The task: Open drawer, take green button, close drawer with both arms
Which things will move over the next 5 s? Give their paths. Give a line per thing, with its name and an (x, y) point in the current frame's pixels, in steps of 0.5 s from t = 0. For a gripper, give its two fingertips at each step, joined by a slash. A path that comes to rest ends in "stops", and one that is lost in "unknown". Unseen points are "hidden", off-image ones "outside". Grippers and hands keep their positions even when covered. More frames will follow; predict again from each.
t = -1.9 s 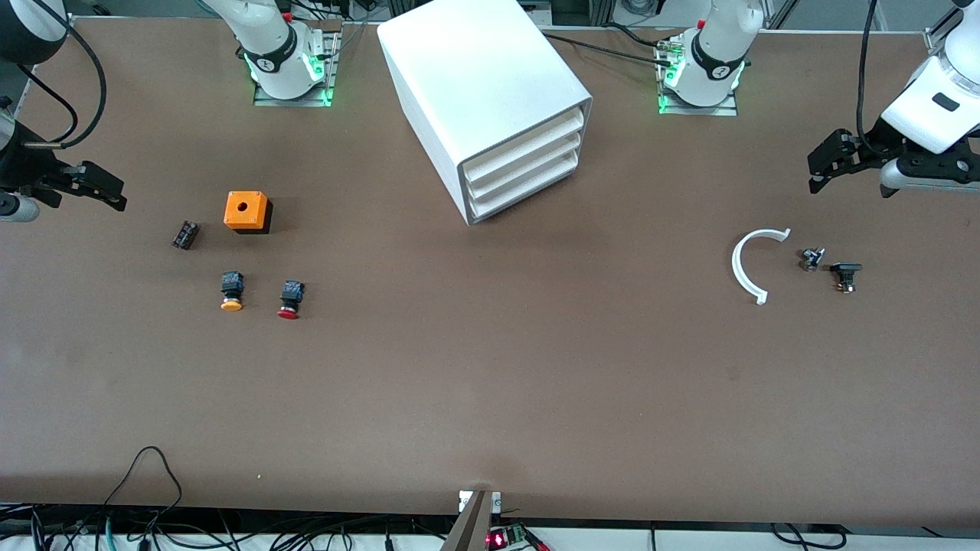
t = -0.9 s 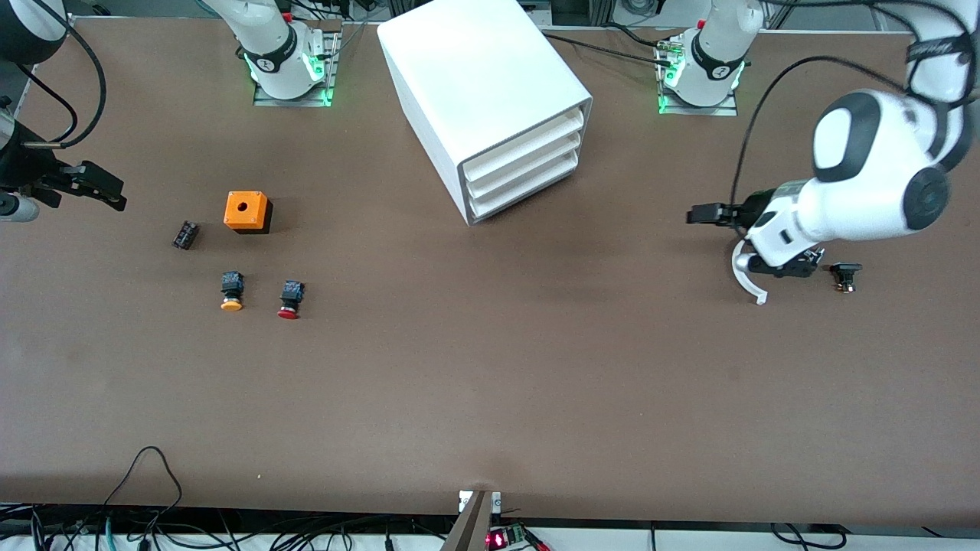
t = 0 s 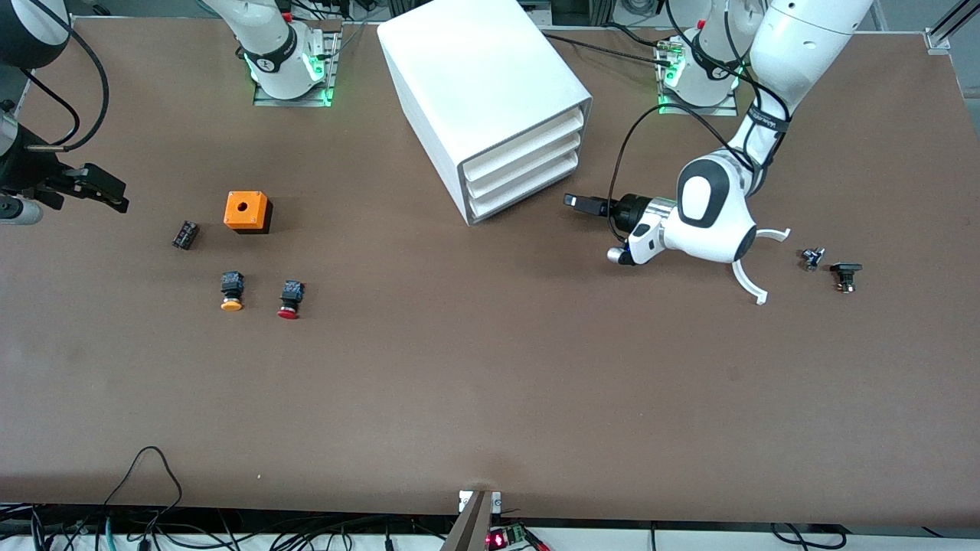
white drawer: (498, 152) (498, 152) (505, 160) (531, 192) (549, 214) stops
robot's left gripper: (565, 199)/(587, 202) (542, 179)/(565, 184) (539, 173)/(553, 176) (576, 218)/(582, 219) (597, 243)/(611, 246) (666, 266)/(692, 274) (774, 214)/(822, 234) (832, 195)/(896, 200) stops
robot's right gripper: (63, 204)/(123, 208) (87, 212)/(145, 214) (102, 210)/(158, 210) (152, 221)/(210, 213) (273, 259)/(326, 237) (411, 245)/(449, 205) (491, 236)/(508, 194) (518, 237)/(525, 198) (535, 245)/(540, 207) stops

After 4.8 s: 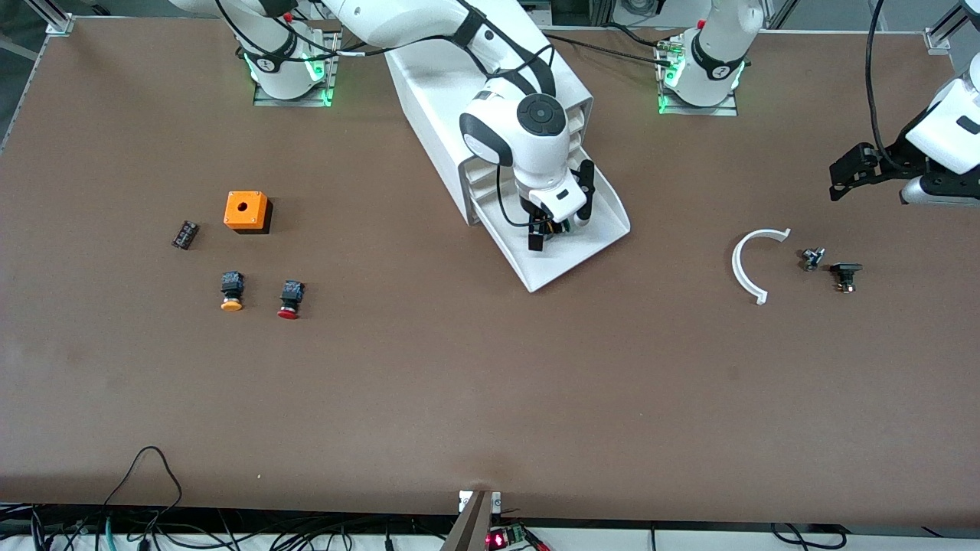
white drawer: (551, 217) (551, 217) (551, 217) (551, 217) (551, 217) (551, 217) (551, 217) (545, 210) (531, 193) (510, 166) (499, 153)
green push button: (550, 230) (550, 230) (550, 231) (554, 235) (561, 239) (505, 278) (384, 340) (341, 334) (343, 300) stops
robot's left gripper: (834, 196)/(898, 199) (834, 196)/(898, 199) (834, 196)/(898, 199) (832, 199)/(896, 202) (770, 240)/(826, 237) (679, 278)/(721, 267) (620, 294)/(654, 279) (594, 277)/(627, 263) (566, 248)/(598, 232) (545, 215)/(580, 201) (539, 199)/(575, 187)
robot's right gripper: (536, 247)/(540, 210) (537, 245)/(541, 208) (537, 243)/(539, 218) (539, 241)/(541, 228) (547, 244)/(550, 231) (497, 274)/(508, 261) (353, 341)/(371, 333) (318, 323)/(336, 322) (331, 285)/(346, 286) stops

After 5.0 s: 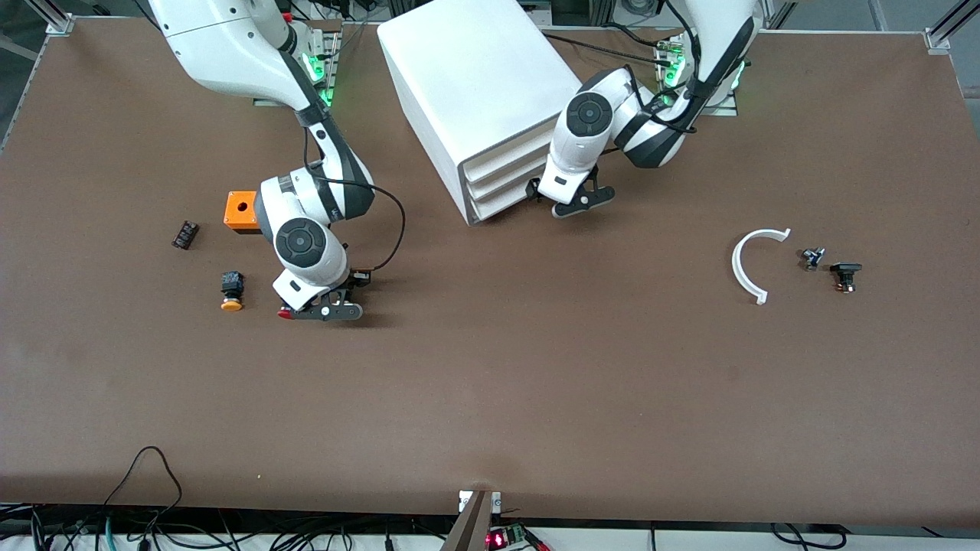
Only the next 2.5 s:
robot's left gripper: (538, 198)/(574, 186) (536, 198)/(572, 185) (594, 244)/(629, 224) (703, 210)/(758, 196) (814, 190)/(875, 183) (820, 188)/(882, 184)
robot's right gripper: (332, 285)/(349, 285) (305, 289)/(345, 292) (262, 287)/(309, 297) (161, 283)/(212, 302) (57, 244)/(116, 259) (46, 212)/(106, 220)

